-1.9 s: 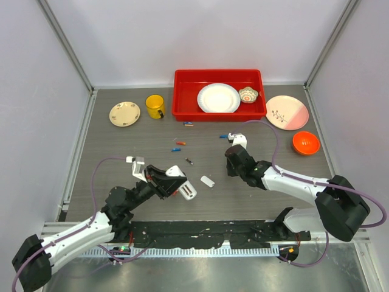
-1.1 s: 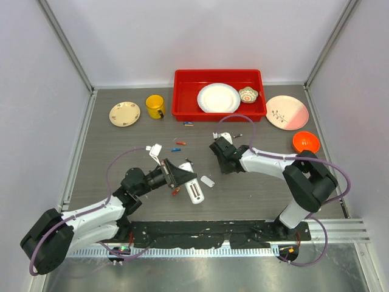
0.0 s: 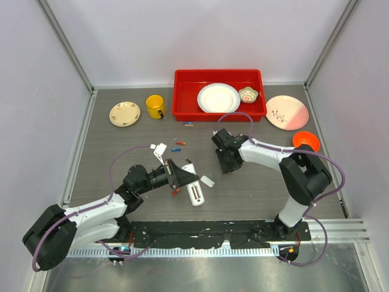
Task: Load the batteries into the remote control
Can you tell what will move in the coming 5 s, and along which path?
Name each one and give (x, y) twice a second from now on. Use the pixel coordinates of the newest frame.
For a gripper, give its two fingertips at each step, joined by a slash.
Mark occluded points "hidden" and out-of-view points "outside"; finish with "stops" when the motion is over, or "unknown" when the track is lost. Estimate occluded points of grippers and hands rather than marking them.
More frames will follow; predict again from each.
white remote control: (193, 184) (193, 184) (198, 179) (204, 175) (208, 175) (210, 176) stops
purple battery: hidden hidden hidden (222, 175) (218, 178) (212, 180) (211, 181) (210, 182) (211, 183) hidden hidden
robot's left gripper: (197, 176)/(198, 177) (197, 176)/(198, 176) (199, 172)/(200, 172) (208, 167)/(210, 166) (215, 167)/(216, 166) (214, 168)/(215, 167) (215, 169)/(215, 169) stops
robot's right gripper: (226, 172)/(231, 171) (225, 171)/(229, 170) (229, 171)/(230, 171) (226, 175)/(226, 174) (218, 187)/(219, 187) (214, 189)/(215, 189) (214, 189)/(215, 189) (213, 189)/(214, 189) stops

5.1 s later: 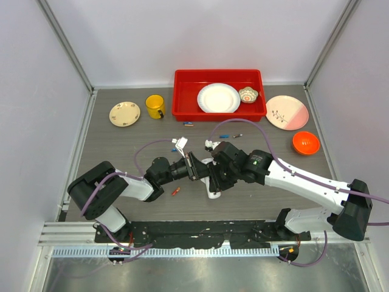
purple battery: hidden (213, 186) (213, 184) (212, 181) stops
robot's left gripper: (216, 171)/(217, 171) (217, 172)/(218, 172) (218, 171)/(219, 171) (217, 168)/(218, 168) (215, 162)/(215, 161) (217, 163)/(217, 162) stops
robot's right gripper: (211, 189)/(214, 188) (209, 186)/(213, 184) (209, 182)/(214, 180) (217, 174)/(223, 171) (214, 174)/(227, 170) (209, 181)/(218, 177) (207, 181)/(214, 178) (207, 180)/(213, 178) (206, 180)/(211, 178) (206, 180)/(209, 179) (207, 179)/(214, 176)

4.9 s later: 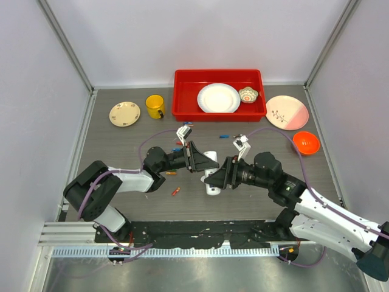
white remote control: (212, 173) (212, 173) (211, 173) (210, 173) (209, 173) (208, 174) (204, 172) (199, 169) (167, 163) (164, 166) (164, 166)
purple battery: (211, 179) (210, 179) (210, 180) (209, 179) (207, 179) (207, 181) (203, 178) (199, 176) (170, 170) (167, 173) (167, 172)
black battery: hidden hidden hidden hidden hidden hidden hidden hidden (189, 161) (189, 161) (182, 172)
robot's left gripper: (219, 165)/(218, 164) (218, 165)/(218, 164) (218, 165)/(218, 164) (218, 165)/(218, 164) (218, 165)/(218, 164) (218, 166)/(218, 165) (212, 163)/(212, 162) (206, 159)/(206, 158) (170, 151)/(171, 151) (166, 156)/(167, 154) (165, 154)/(166, 153)
robot's right gripper: (205, 180)/(212, 178) (211, 180)/(219, 177) (213, 178)/(220, 176) (212, 179)/(219, 177) (209, 179)/(216, 177) (209, 179)/(216, 178) (212, 181)/(220, 178) (212, 176)/(221, 174) (213, 174)/(224, 172) (190, 148)/(202, 144) (189, 160)/(199, 155)

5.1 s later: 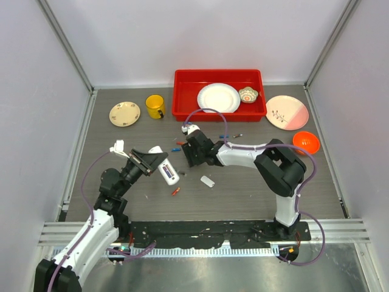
black battery: (182, 173) (158, 194) stops
red-orange battery: (176, 191) (182, 199) (188, 205) (193, 210) (196, 213) stops
robot's right gripper: (189, 162)/(198, 157) (188, 166)/(198, 161) (176, 168)/(185, 162) (165, 169)/(176, 163) (166, 173)/(178, 166) (168, 170)/(179, 165) (168, 169)/(180, 164) (170, 164)/(181, 160) (176, 161)/(182, 159) (181, 159)/(182, 159) (211, 154)/(212, 154)

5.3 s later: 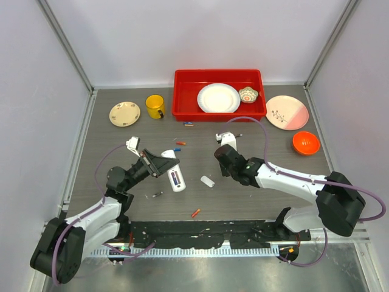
robot's right gripper: (225, 166)/(225, 165) (219, 154)/(219, 154) (219, 154)/(219, 153) (220, 159)/(220, 158) (218, 163)/(224, 147) (210, 129)/(225, 128) (216, 149)/(234, 153) (217, 154)/(233, 157) (216, 156)/(231, 158) (216, 156)/(229, 158) (219, 157)/(228, 158)

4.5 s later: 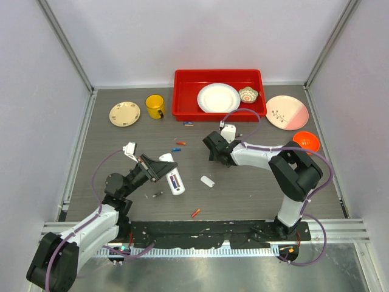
white remote control: (172, 174) (172, 174) (173, 175) (175, 179) (176, 179) (176, 179) (176, 179) (179, 182) (181, 184) stops
purple battery: (173, 182) (173, 182) (174, 183) (176, 187) (176, 187) (176, 187) (176, 187) (180, 190) (182, 191) stops
green battery: hidden hidden hidden hidden hidden hidden (232, 169) (234, 170) (238, 170) stops
robot's left gripper: (176, 163)/(176, 163) (176, 163)/(176, 163) (177, 164)/(177, 164) (180, 168)/(180, 168) (181, 168)/(181, 168) (181, 168)/(181, 168) (181, 168)/(181, 168) (184, 171)/(185, 171) (187, 174)/(188, 173) stops
robot's right gripper: (216, 157)/(229, 158) (218, 157)/(228, 158) (215, 150)/(224, 146) (224, 164)/(225, 155) (222, 171)/(222, 161) (224, 176)/(225, 161) (216, 137)/(234, 125) (225, 146)/(241, 150) (231, 161)/(240, 163) (234, 164)/(243, 166) (236, 168)/(244, 169)

